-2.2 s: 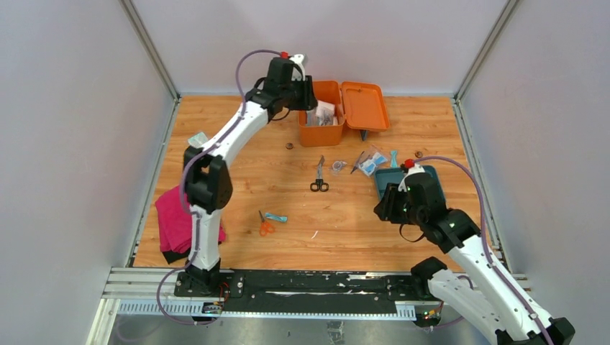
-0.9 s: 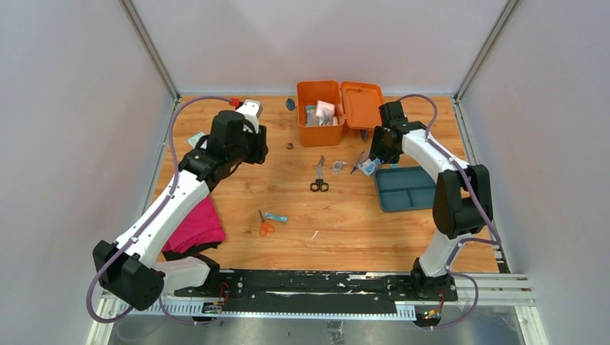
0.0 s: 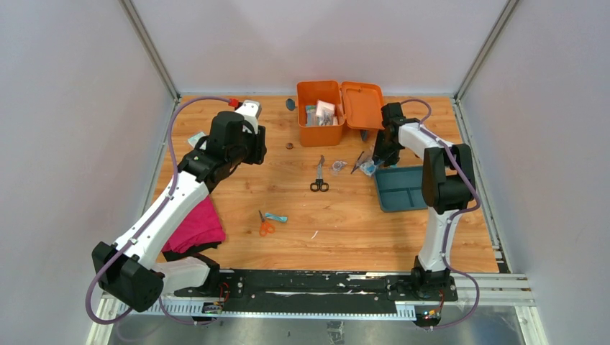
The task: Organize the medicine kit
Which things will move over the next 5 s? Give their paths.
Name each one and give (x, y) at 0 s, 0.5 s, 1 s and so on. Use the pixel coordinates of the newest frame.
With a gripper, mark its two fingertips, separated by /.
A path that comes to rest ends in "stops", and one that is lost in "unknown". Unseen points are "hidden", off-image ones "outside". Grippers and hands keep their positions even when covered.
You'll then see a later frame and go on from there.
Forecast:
clear bag of blue-and-white packets: (372, 164) (374, 154) (366, 131) (341, 107) (327, 103) (328, 111) stops
robot's right gripper: (376, 163)/(384, 165) (381, 160)/(381, 160) (382, 135)/(382, 135) (343, 99)/(343, 99) (328, 101)/(333, 101) (352, 104)/(359, 105) (345, 151)/(356, 155) (339, 163)/(349, 167) (338, 165)/(346, 168) (341, 166)/(342, 167) (347, 151)/(347, 151)

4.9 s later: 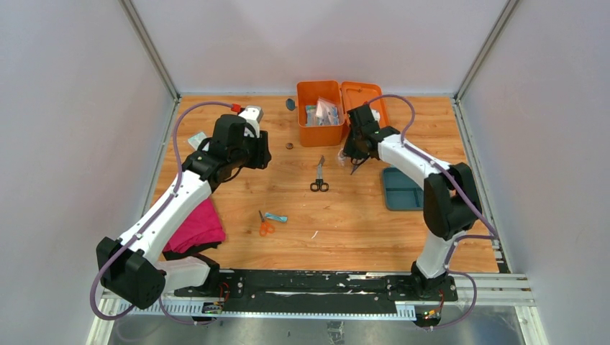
small clear bag with ring: (344, 156) hidden hidden (313, 121) stops
robot's left gripper: (259, 154)/(271, 156) (258, 154)/(270, 156) (255, 153)/(267, 154) (255, 153)/(266, 154) (255, 154)/(266, 156) (242, 155)/(257, 155) (209, 149)/(223, 143) (191, 144)/(203, 136) (191, 148)/(202, 141) (190, 153)/(199, 146) (195, 148)/(198, 146)
robot's right gripper: (346, 154)/(346, 154) (337, 113)/(337, 113) (313, 103)/(320, 103) (362, 107)/(371, 107) (391, 145)/(402, 147) (382, 173)/(393, 176) (370, 189)/(379, 191) (369, 194)/(378, 196) stops

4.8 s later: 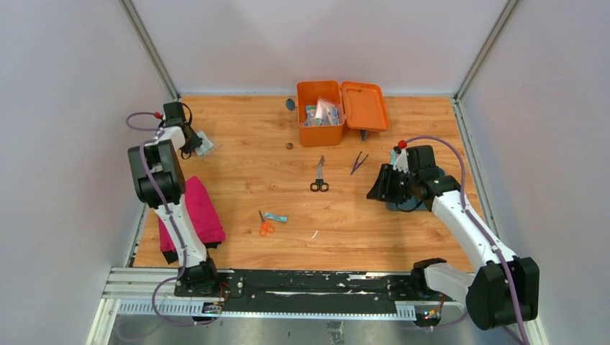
clear bag of pale green bandages: (203, 144) (209, 145) (237, 130) (281, 94) (297, 101) (311, 110) (316, 113) stops
robot's left gripper: (193, 149)/(198, 146) (202, 148)/(202, 148) (228, 132)/(228, 132) (273, 96)/(273, 96) (307, 95)/(307, 95) (305, 98)/(310, 97) (291, 88)/(300, 86) (258, 139)/(270, 138) (244, 180)/(256, 177) (240, 188)/(255, 185) (238, 186)/(254, 182)
robot's right gripper: (368, 196)/(377, 198) (369, 195)/(377, 197) (372, 198)/(381, 200) (376, 202)/(385, 204) (378, 204)/(387, 206) (379, 205)/(388, 207) (381, 205)/(390, 207) (384, 202)/(394, 204) (386, 201)/(399, 203) (386, 200)/(399, 202) (384, 198)/(394, 201)

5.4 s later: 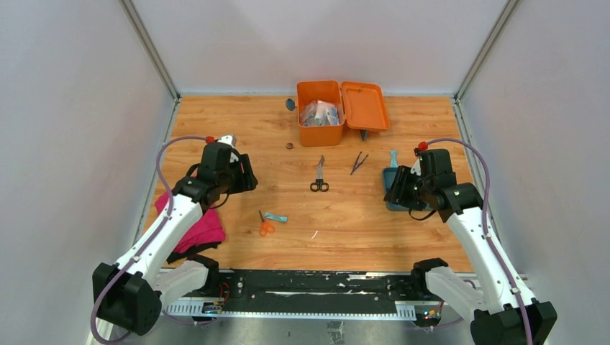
robot's left gripper: (240, 184)/(256, 181) (239, 175)/(256, 172) (254, 162)/(270, 159) (270, 141)/(286, 138) (277, 141)/(293, 140) (279, 146)/(295, 145) (283, 145)/(293, 145) (283, 147)/(290, 146) (269, 147)/(277, 147) (256, 167)/(264, 167) (252, 175)/(260, 175)
robot's right gripper: (386, 198)/(398, 201) (389, 197)/(402, 200) (386, 200)/(399, 204) (385, 206)/(398, 209) (385, 209)/(397, 212) (384, 209)/(396, 212) (384, 209)/(396, 212) (384, 209)/(396, 212) (385, 208)/(397, 211) (381, 183)/(392, 186) (381, 167)/(393, 170)

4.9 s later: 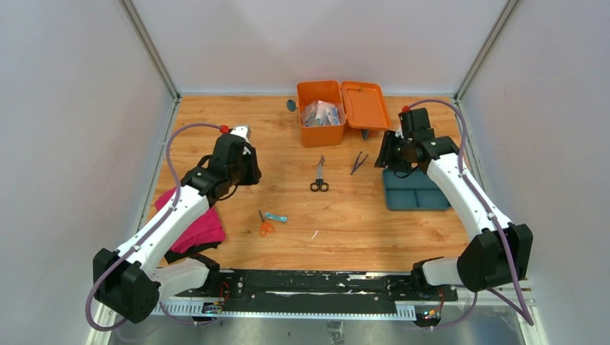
teal divided tray: (417, 189) (417, 189) (417, 189) (386, 198) (360, 211) stops
robot's left gripper: (252, 174)/(260, 174) (250, 180)/(258, 180) (249, 183)/(256, 183) (246, 184)/(254, 184) (243, 185)/(251, 185) (269, 189)/(276, 191) (333, 217)/(339, 221) (340, 224)/(347, 228) (335, 221)/(346, 229) (319, 207)/(334, 214) (268, 197)/(287, 202)
robot's right gripper: (376, 165)/(388, 167) (380, 185)/(394, 188) (379, 198)/(393, 200) (344, 216)/(357, 213) (314, 226)/(327, 222) (373, 189)/(387, 192) (397, 190)/(410, 196) (397, 197)/(410, 202) (396, 200)/(410, 205) (397, 199)/(414, 206) (409, 165)/(425, 174)

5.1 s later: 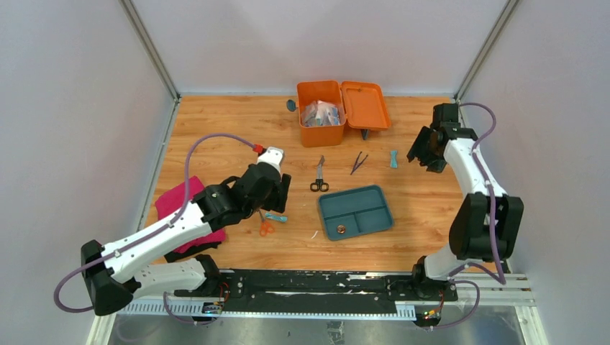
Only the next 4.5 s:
small round red tin: hidden (418, 153) (418, 153) (418, 153) (417, 156) (415, 162) hidden (348, 218) stops
robot's left gripper: (266, 190)/(286, 196) (259, 176)/(280, 186) (254, 173)/(275, 182) (255, 174)/(275, 183) (255, 174)/(276, 184) (255, 174)/(275, 183) (250, 172)/(271, 180) stops
robot's right gripper: (412, 160)/(428, 169) (414, 147)/(430, 154) (411, 155)/(426, 160) (412, 154)/(424, 158) (417, 155)/(423, 157) (404, 164)/(410, 166) (346, 202)/(353, 201) (344, 215)/(351, 213) (345, 220)/(353, 219) (344, 216)/(355, 215)

